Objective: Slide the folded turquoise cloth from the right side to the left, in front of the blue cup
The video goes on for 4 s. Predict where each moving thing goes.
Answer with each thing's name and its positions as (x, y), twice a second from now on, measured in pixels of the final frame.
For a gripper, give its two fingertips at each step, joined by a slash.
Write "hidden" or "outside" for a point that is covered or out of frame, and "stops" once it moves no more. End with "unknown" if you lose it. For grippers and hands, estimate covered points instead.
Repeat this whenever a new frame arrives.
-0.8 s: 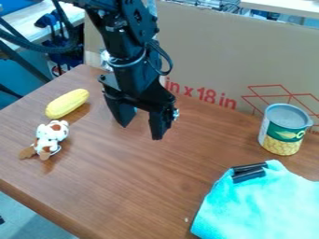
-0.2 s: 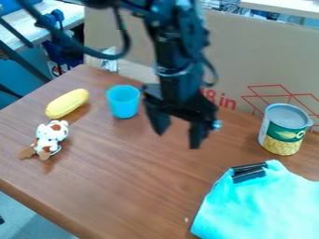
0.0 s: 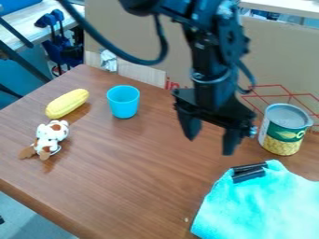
folded turquoise cloth: (272, 216) (272, 216) (272, 216) (274, 213) (253, 206) (197, 193) (140, 179) stops
black clip: (249, 172) (249, 172) (249, 172) (252, 170) (232, 164) (178, 154) (125, 143) stops
black robot gripper: (191, 140)/(227, 155) (260, 180)/(300, 200) (273, 217)/(314, 237) (267, 213)/(306, 235) (242, 205)/(278, 224) (188, 190)/(220, 203) (134, 174)/(161, 183) (174, 149)/(209, 170) (181, 137)/(218, 159)

